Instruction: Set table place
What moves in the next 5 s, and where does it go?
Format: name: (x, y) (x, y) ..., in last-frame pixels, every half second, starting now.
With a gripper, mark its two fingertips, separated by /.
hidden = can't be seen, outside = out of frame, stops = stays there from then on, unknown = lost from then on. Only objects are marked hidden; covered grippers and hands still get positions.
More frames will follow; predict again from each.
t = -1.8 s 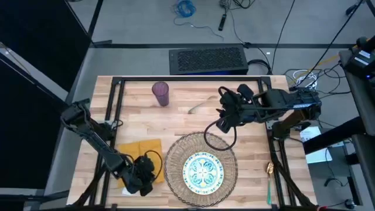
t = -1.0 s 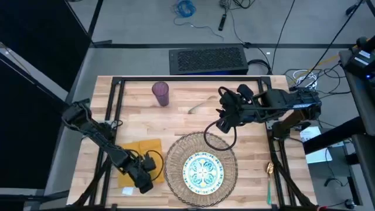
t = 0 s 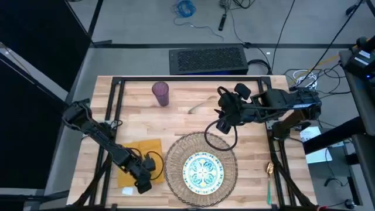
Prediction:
left gripper: (143, 179)/(145, 178) (142, 182)/(144, 180) (139, 184)/(148, 178) (125, 181)/(137, 172) (115, 181)/(127, 173) (112, 179)/(125, 172) (112, 176)/(124, 169) (112, 175)/(124, 168) (115, 176)/(126, 169) (118, 171)/(129, 164) (111, 176)/(123, 169)
right gripper: (214, 110)/(220, 98) (214, 110)/(220, 98) (212, 110)/(217, 98) (212, 114)/(217, 104) (215, 126)/(218, 115) (216, 130)/(219, 119) (217, 132)/(219, 122) (217, 133)/(220, 123) stops

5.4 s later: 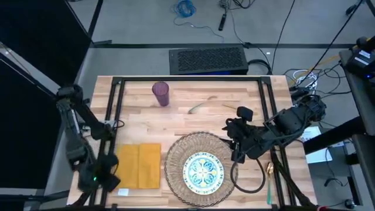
left gripper: (101, 189)/(114, 182) (108, 183)/(121, 175) (116, 178)/(128, 169) (124, 173)/(135, 163) (127, 145)/(134, 134) (128, 137)/(133, 125) (128, 146)/(134, 135) stops
right gripper: (220, 139)/(222, 128) (221, 142)/(223, 131) (223, 145)/(224, 135) (224, 148)/(226, 138) (222, 146)/(223, 136) (210, 152)/(211, 142) (184, 161)/(184, 153) (163, 166)/(162, 158) (156, 167)/(155, 160) (157, 164)/(156, 159) (158, 162)/(157, 159)

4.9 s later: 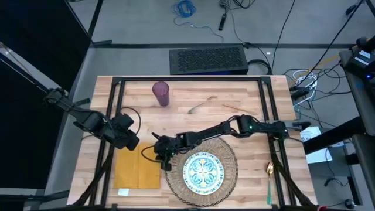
yellow cloth napkin: (138, 166) (142, 165) (143, 165) (143, 165) (143, 165) (143, 165) (143, 165) (143, 166) (143, 166) (144, 165) (146, 165)
left gripper: (128, 146)/(134, 135) (128, 146)/(134, 135) (128, 146)/(134, 135) (124, 151)/(132, 142) (119, 158)/(128, 151) (119, 159)/(129, 152) (120, 159)/(128, 153) (121, 158)/(127, 155) (122, 158)/(125, 156) (126, 158)/(129, 156) (134, 157)/(136, 155)
right gripper: (157, 162)/(156, 159) (161, 161)/(160, 158) (161, 158)/(160, 152) (180, 152)/(179, 143) (204, 145)/(204, 134) (210, 144)/(209, 133) (212, 147)/(211, 135) (215, 150)/(214, 138) (218, 153)/(217, 141) stops

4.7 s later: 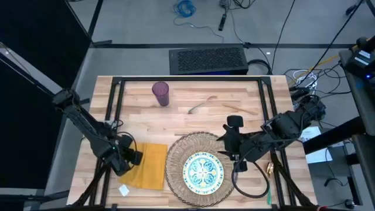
yellow cloth napkin: (144, 165) (147, 165) (150, 165) (152, 165) stops
left gripper: (128, 158)/(130, 156) (137, 156)/(140, 155) (147, 155)/(149, 154) (158, 155)/(161, 152) (146, 162)/(153, 154) (132, 173)/(140, 166) (127, 178)/(136, 172) (129, 179)/(137, 173) (133, 180)/(138, 175) (138, 179)/(140, 177) (140, 180)/(143, 178)
right gripper: (217, 152)/(216, 140) (217, 152)/(216, 140) (217, 152)/(216, 140) (217, 152)/(216, 140) (218, 147)/(217, 136) (217, 144)/(217, 133) stops

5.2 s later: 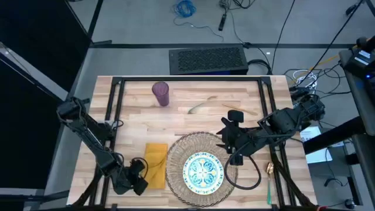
left gripper: (141, 181)/(144, 178) (139, 184)/(146, 177) (139, 180)/(146, 173) (139, 175)/(146, 168) (141, 174)/(148, 167) (144, 177)/(150, 171) (144, 176)/(149, 170) (145, 172)/(149, 168) (149, 176)/(152, 172) (154, 179)/(158, 176) (155, 179)/(159, 175)

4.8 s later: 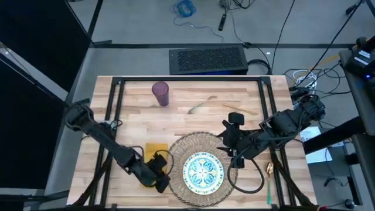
left gripper: (158, 180)/(162, 176) (151, 177)/(154, 173) (152, 183)/(156, 180) (152, 185)/(156, 181) (149, 179)/(154, 173) (147, 171)/(152, 161) (167, 135)/(170, 120) (191, 101)/(192, 83) (200, 97)/(207, 81) (201, 98)/(215, 83) (202, 100)/(214, 86)
right gripper: (217, 148)/(216, 137) (219, 151)/(218, 139) (219, 151)/(218, 139) (219, 150)/(218, 139) (219, 150)/(217, 138) (232, 149)/(231, 138) (227, 142)/(228, 135) (217, 137)/(220, 131) (219, 133)/(223, 128) (216, 128)/(221, 121) (214, 123)/(219, 116)

